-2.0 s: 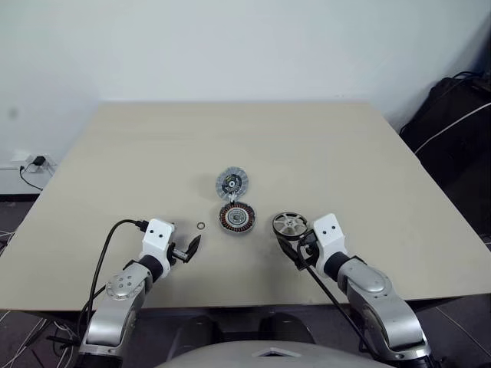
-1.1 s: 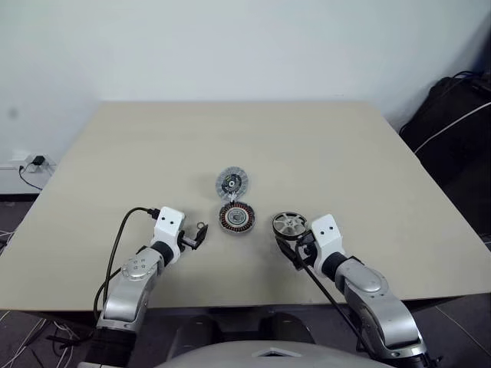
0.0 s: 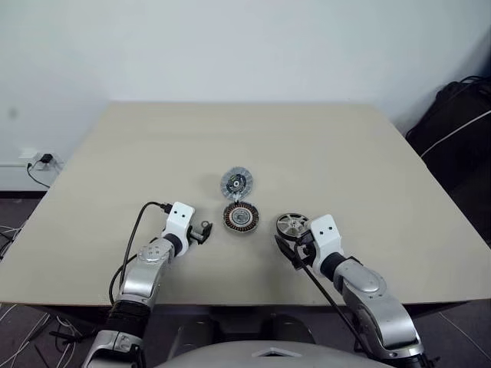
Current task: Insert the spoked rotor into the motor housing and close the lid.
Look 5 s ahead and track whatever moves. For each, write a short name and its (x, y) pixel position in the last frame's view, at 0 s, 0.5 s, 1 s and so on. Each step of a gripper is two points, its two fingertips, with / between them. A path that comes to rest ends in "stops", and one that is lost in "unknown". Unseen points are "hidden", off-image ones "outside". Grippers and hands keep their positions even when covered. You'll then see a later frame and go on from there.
small metal ring: (205, 225) (203, 225) (219, 217) (244, 214) (241, 217) (239, 217) (238, 217) (236, 217) (235, 217) (234, 217) hidden
left gripper: (190, 216)/(213, 223) (199, 221)/(205, 223) (216, 213)/(222, 217) (242, 210)/(247, 213) (237, 212)/(248, 216) (230, 211)/(244, 216) (219, 213)/(222, 216) (215, 221)/(218, 224) stops
right gripper: (275, 235)/(278, 233) (275, 236)/(278, 234) (273, 235)/(277, 232) (272, 235)/(276, 233) (272, 234)/(276, 232) (268, 227)/(272, 225) (258, 212)/(262, 209) (244, 214)/(248, 211) (237, 215)/(240, 212) (233, 217)/(236, 214) (232, 218)/(236, 215)

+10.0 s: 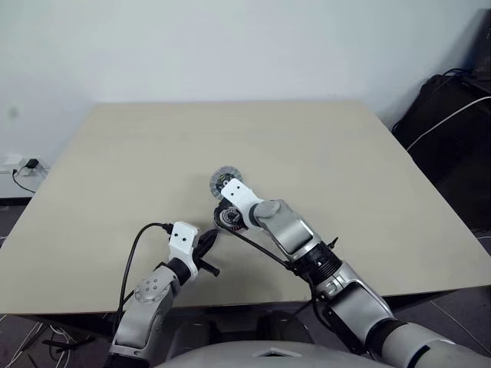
right gripper: (232, 215)/(236, 212) (231, 215)/(234, 212) (232, 214)/(235, 211) (231, 216)/(234, 213) (231, 217)/(234, 214) (231, 219)/(234, 215) (231, 215)/(234, 212) (231, 215)/(234, 212) (231, 219)/(234, 215) (230, 218)/(233, 215) (242, 214)/(245, 210)

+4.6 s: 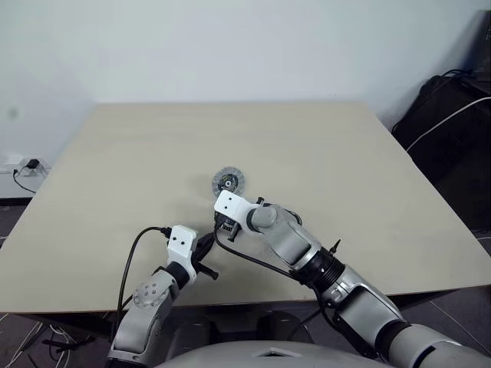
spoked rotor: (285, 225) (287, 225) (288, 225) (289, 225) (289, 225) (288, 224) (286, 221) (287, 215) (271, 204) (249, 208) (228, 211)
right gripper: (230, 218)/(233, 215) (245, 213)/(248, 209) (259, 207)/(263, 204) (305, 219)/(314, 214) (302, 226)/(304, 221) (300, 227)/(298, 219) (301, 225)/(298, 219) (303, 220)/(300, 215) (287, 211)/(284, 205) (266, 213)/(263, 206) (245, 215)/(241, 207)

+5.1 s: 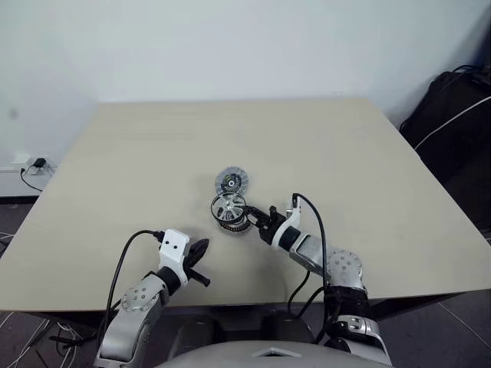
spoked rotor: (229, 209) (231, 212) (234, 215) (234, 216) (234, 216) (234, 216) (234, 217) (236, 217) (237, 216) (237, 215) (248, 225)
motor housing with copper coils: (236, 218) (236, 218) (236, 218) (234, 218) (234, 218) (234, 218) (234, 218) (236, 218) (237, 218) (237, 217) (248, 227)
round gray lid with circuit board: (232, 183) (232, 183) (232, 183) (231, 183) (231, 183) (231, 183) (231, 183) (233, 183) (234, 183) (231, 184) (253, 194)
right gripper: (245, 213)/(242, 207) (256, 213)/(250, 203) (266, 213)/(259, 198) (264, 204)/(262, 195) (238, 213)/(241, 208) (230, 218)/(235, 211) (233, 226)/(237, 208) (236, 232)/(238, 205) (237, 233)/(236, 204) (239, 231)/(236, 205) (248, 240)/(253, 214)

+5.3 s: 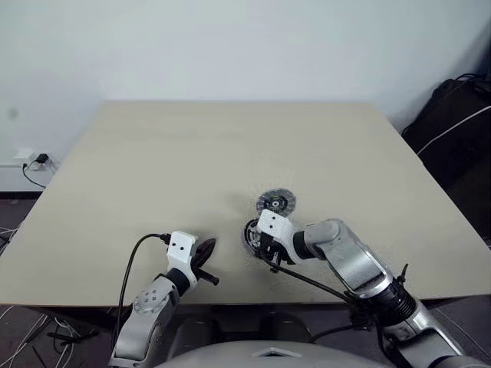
spoked rotor: (260, 235) (256, 230) (258, 234) (257, 232) (257, 232) (263, 226) (256, 231) stops
motor housing with copper coils: (259, 238) (256, 233) (258, 235) (257, 235) (257, 235) (262, 228) (256, 234) stops
round gray lid with circuit board: (276, 204) (278, 205) (280, 205) (280, 205) (281, 205) (298, 212) (291, 217) (289, 220) stops
right gripper: (255, 250)/(269, 224) (234, 244)/(251, 218) (237, 233)/(250, 210) (273, 248)/(273, 223) (274, 244)/(272, 228) (278, 238)/(276, 223) (271, 243)/(271, 226) (244, 227)/(252, 203) (240, 161)/(257, 148) (331, 203)/(347, 192) (311, 232)/(321, 215)

